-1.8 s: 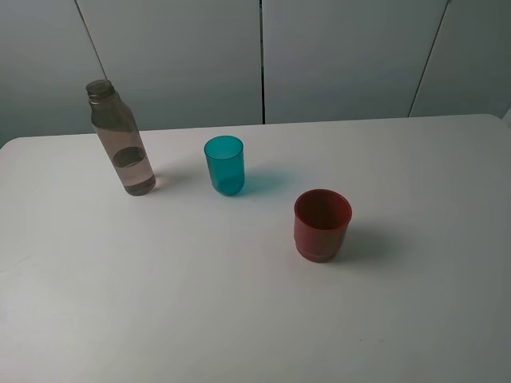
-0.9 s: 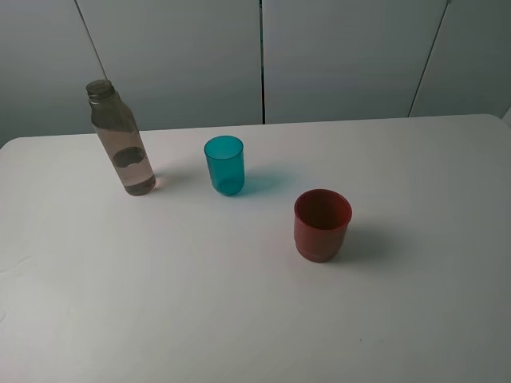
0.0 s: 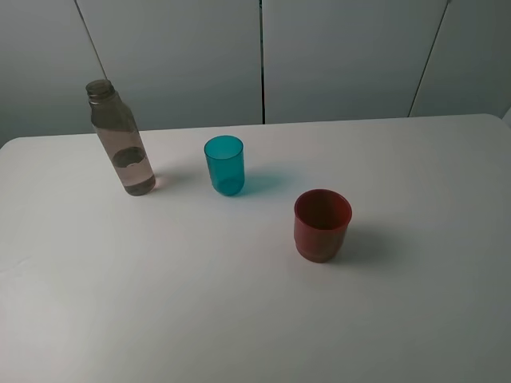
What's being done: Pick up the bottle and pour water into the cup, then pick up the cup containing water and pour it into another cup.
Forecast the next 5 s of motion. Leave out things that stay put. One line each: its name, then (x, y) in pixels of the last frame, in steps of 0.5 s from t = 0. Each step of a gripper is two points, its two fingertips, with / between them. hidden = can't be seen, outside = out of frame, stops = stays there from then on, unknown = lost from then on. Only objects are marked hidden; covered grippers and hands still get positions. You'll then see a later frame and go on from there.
black robot gripper: outside (17, 108)/(0, 101) (63, 139)/(10, 121) (84, 146)/(28, 129) (100, 148)/(48, 134) (113, 150)/(65, 139) (122, 153)/(78, 142) (133, 152)/(91, 141) (144, 149)/(104, 139) (154, 145)/(115, 134) (159, 150)/(120, 138)

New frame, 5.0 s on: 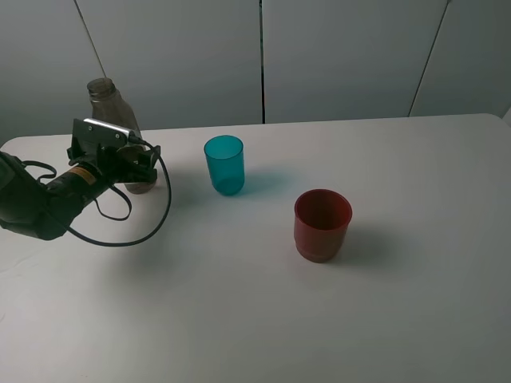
smoky transparent bottle: (122, 136) (122, 136) (123, 136) (125, 135) (130, 134) (123, 107) (119, 94) (132, 103) (142, 111) (145, 114) (145, 125)
black robot gripper: (160, 151)/(121, 139) (160, 151)/(122, 140) (161, 150)/(123, 138) (161, 148)/(124, 136) (161, 148)/(124, 134) (155, 124)/(117, 109) (149, 117)/(111, 99) (157, 129)/(124, 103) (162, 137)/(134, 107) (162, 139)/(137, 107) (159, 148)/(141, 115)

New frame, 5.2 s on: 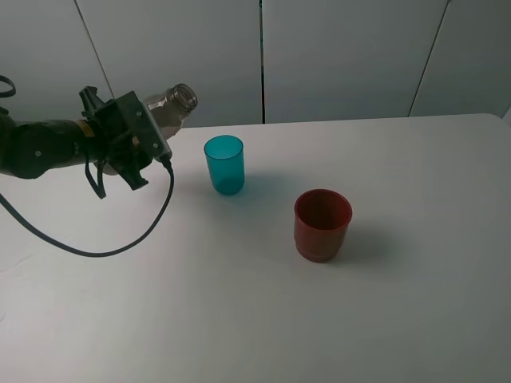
smoky transparent bottle: (145, 130) (148, 139) (148, 135) (148, 132) (146, 132) (152, 139) (162, 134) (162, 133) (162, 132) stops
black robot gripper: (158, 152)/(142, 118) (156, 159)/(146, 123) (155, 156)/(146, 119) (154, 152)/(147, 115) (151, 152)/(145, 116) (156, 158)/(152, 121) (165, 153)/(163, 117) (165, 152)/(164, 115) (164, 152)/(164, 114) stops

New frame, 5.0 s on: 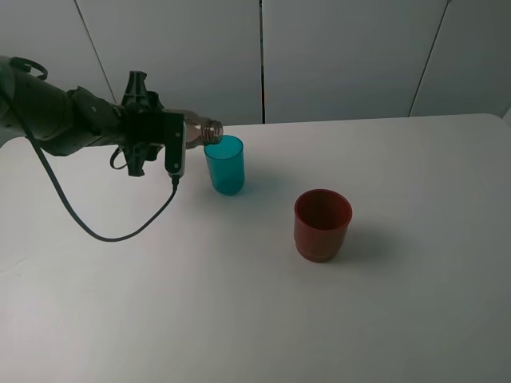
smoky transparent bottle: (162, 128) (162, 126) (161, 125) (161, 125) (160, 123) (161, 122) (161, 117) (154, 114) stops
black robot gripper: (163, 148)/(166, 111) (161, 146)/(167, 109) (159, 145)/(167, 108) (159, 144)/(168, 107) (158, 142)/(167, 106) (157, 141)/(169, 105) (158, 136)/(169, 101) (152, 133)/(163, 97) (151, 134)/(164, 98) stops

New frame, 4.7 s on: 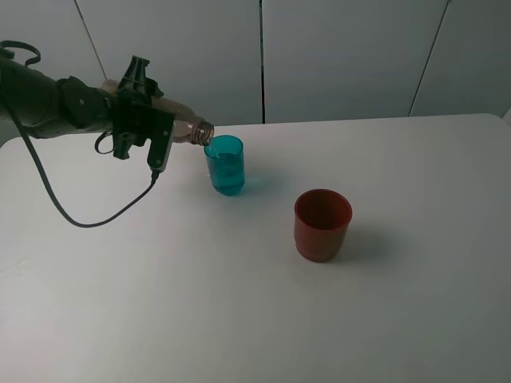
smoky transparent bottle: (156, 113) (158, 111) (160, 110) (161, 108) (161, 105) (161, 102) (162, 100) (162, 98) (163, 96) stops
black robot gripper: (152, 132)/(165, 97) (153, 130)/(168, 95) (155, 129)/(171, 94) (154, 126)/(172, 92) (154, 124)/(173, 90) (153, 121)/(174, 87) (153, 118)/(176, 85) (153, 115)/(178, 83) (153, 112)/(179, 82) (153, 112)/(179, 81) (156, 112)/(175, 78)

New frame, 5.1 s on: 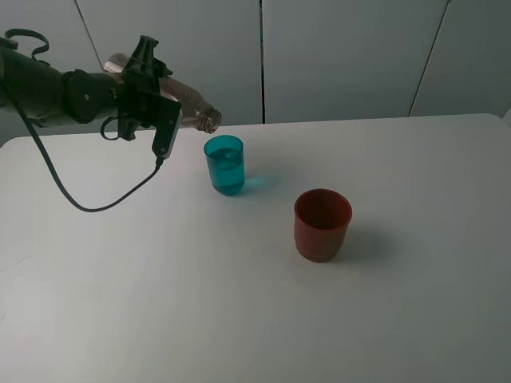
smoky transparent bottle: (161, 93) (169, 72) (151, 48) (114, 66) (82, 88) (86, 120) (92, 138) (91, 141) (89, 142) (87, 144) (86, 144)
black robot gripper: (157, 113)/(173, 77) (176, 93)/(166, 53) (171, 71)/(141, 41) (143, 85)/(105, 69) (117, 101)/(72, 98) (118, 128)/(76, 126) (120, 145)/(82, 144) (122, 147)/(79, 146) (123, 148)/(75, 147) (118, 157)/(69, 156) (112, 165)/(61, 162)

